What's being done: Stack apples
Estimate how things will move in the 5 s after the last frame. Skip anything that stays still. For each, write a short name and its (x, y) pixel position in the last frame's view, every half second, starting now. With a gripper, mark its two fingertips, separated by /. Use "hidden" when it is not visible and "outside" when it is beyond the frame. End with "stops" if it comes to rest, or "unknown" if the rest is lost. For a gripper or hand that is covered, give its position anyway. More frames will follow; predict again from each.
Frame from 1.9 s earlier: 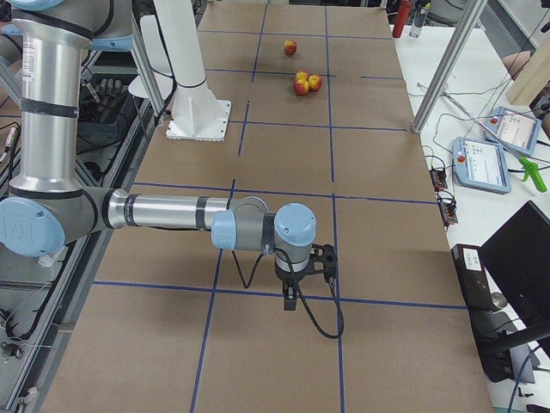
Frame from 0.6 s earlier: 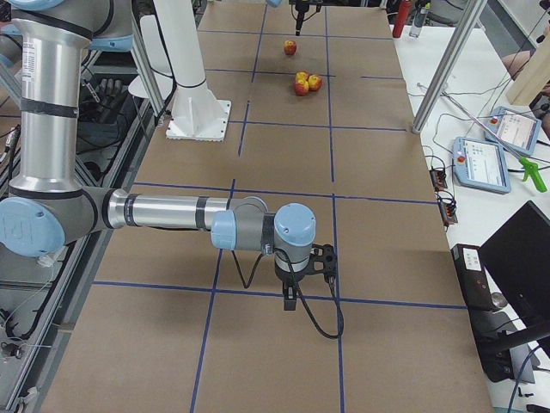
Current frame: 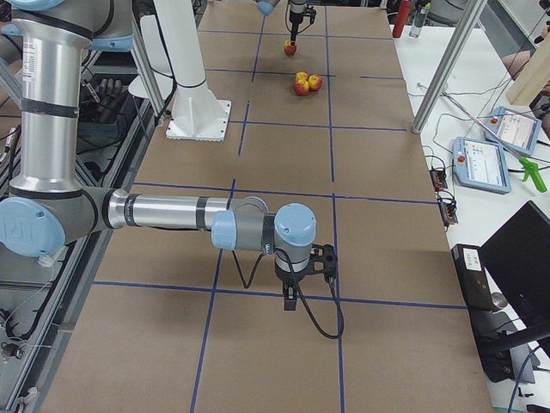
red-yellow apple: (290, 47) (290, 47) (290, 47) (290, 47) (290, 47) (291, 47) (293, 48) (303, 53) (306, 59) (304, 68) (303, 72)
right gripper: (292, 46)/(293, 40) (290, 48)/(292, 41) (289, 49)/(290, 42) (287, 51)/(289, 44) (287, 53)/(289, 46) (288, 53)/(290, 47) (291, 54)/(292, 48) (305, 58)/(303, 53) (310, 65)/(307, 59) (307, 74)/(304, 68) (307, 77)/(303, 71)

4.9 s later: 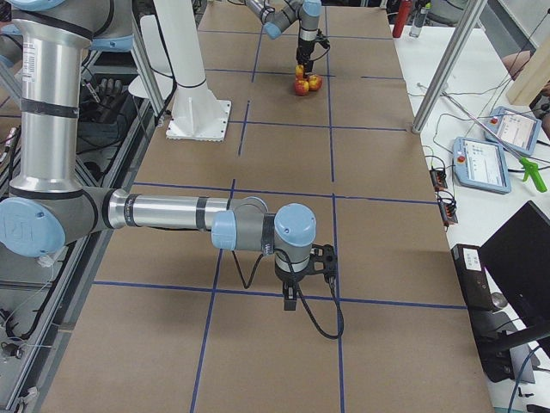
right gripper: (306, 77)/(302, 71) (308, 77)/(304, 71) (310, 77)/(305, 71) (311, 77)/(306, 71) (313, 56)/(307, 49) (315, 34)/(308, 26) outside outside outside outside outside

